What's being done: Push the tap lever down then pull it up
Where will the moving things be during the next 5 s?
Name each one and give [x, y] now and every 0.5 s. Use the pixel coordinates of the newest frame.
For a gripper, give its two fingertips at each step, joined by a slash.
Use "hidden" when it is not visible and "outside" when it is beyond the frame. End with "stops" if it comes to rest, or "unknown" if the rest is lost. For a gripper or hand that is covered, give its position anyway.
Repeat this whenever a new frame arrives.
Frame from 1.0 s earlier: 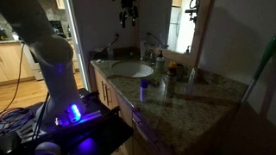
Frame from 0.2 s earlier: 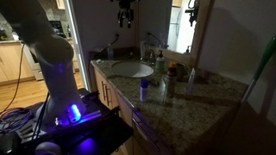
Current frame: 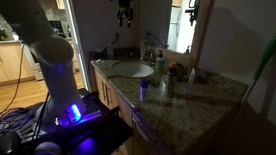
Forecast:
gripper: [129, 27]/[121, 26] [137, 29]/[130, 28] [139, 25]/[132, 24] [139, 29]/[132, 28] [138, 29]/[132, 27] [140, 42]/[134, 41] [144, 46]/[138, 44] [147, 50]/[141, 48] [148, 52]/[142, 49] [153, 52]/[147, 49] [151, 53]/[148, 51]

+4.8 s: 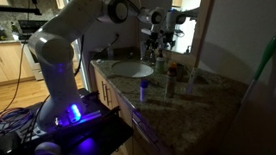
gripper: [152, 53]/[147, 50] [150, 52]/[148, 51] [148, 53]/[147, 52] [141, 57]/[139, 56] [135, 64]/[132, 63] [143, 53]/[136, 51] [143, 50]/[136, 48] [145, 55]/[140, 51] [147, 55]/[142, 52] [147, 56]/[143, 53] [146, 56]/[144, 55]

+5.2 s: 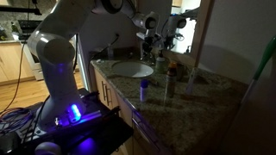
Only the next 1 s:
gripper: [146, 56]/[144, 55] [150, 52]/[149, 51] [151, 47]/[149, 45]

